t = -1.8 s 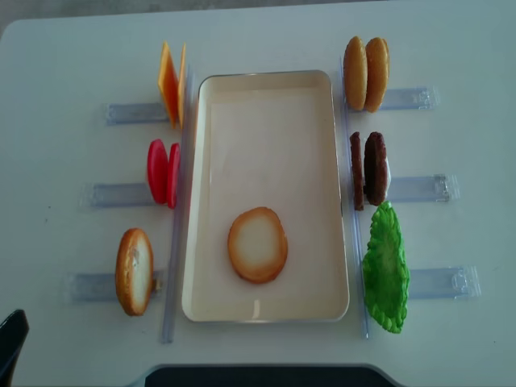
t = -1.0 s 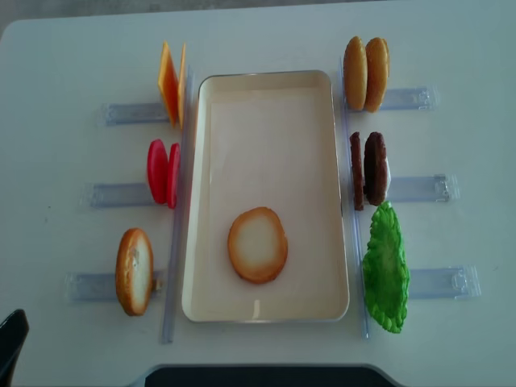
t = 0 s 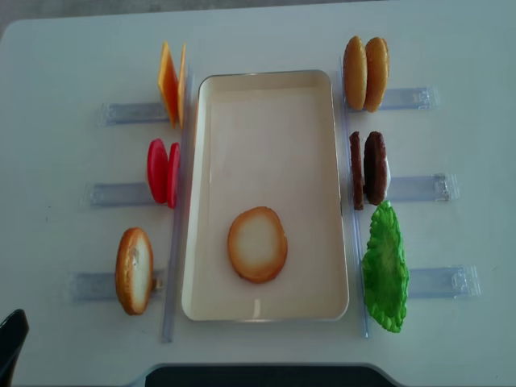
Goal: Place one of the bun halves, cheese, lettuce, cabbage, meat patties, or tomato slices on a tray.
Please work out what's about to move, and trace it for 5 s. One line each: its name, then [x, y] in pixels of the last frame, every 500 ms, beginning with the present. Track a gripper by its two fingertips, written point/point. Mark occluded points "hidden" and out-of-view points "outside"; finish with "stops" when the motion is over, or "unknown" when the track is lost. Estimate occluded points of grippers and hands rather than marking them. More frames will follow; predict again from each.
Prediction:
green lettuce leaf: [389, 263] [389, 263] [389, 263] [389, 263] [389, 263] [390, 265] [391, 252] [381, 255] [316, 271] [238, 275] [225, 256]
right gripper: outside [483, 242]/[514, 266] [418, 272]/[460, 297] [382, 251]/[418, 273] [361, 237]/[388, 254] [362, 236]/[380, 245] [363, 224]/[375, 230] [350, 237]/[361, 242] [292, 264]/[304, 267] [227, 271]/[238, 272] [221, 243]/[230, 245]

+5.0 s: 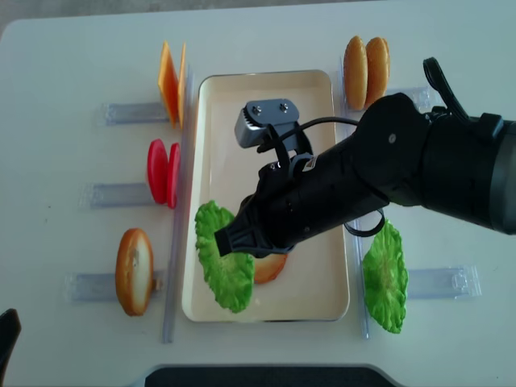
green lettuce leaf: [225, 256] [232, 248] [237, 239] [237, 238] [232, 247] [238, 247] [252, 241] [255, 241] [259, 244] stops
right gripper: [220, 244]/[230, 245] [228, 239]/[237, 241] [233, 235]/[241, 236] [231, 231]/[240, 233] [231, 230]/[240, 233] [244, 226]/[252, 230] [259, 222]/[268, 227] [263, 214]/[276, 222] [273, 191]/[295, 208] [386, 183]/[422, 201] outside

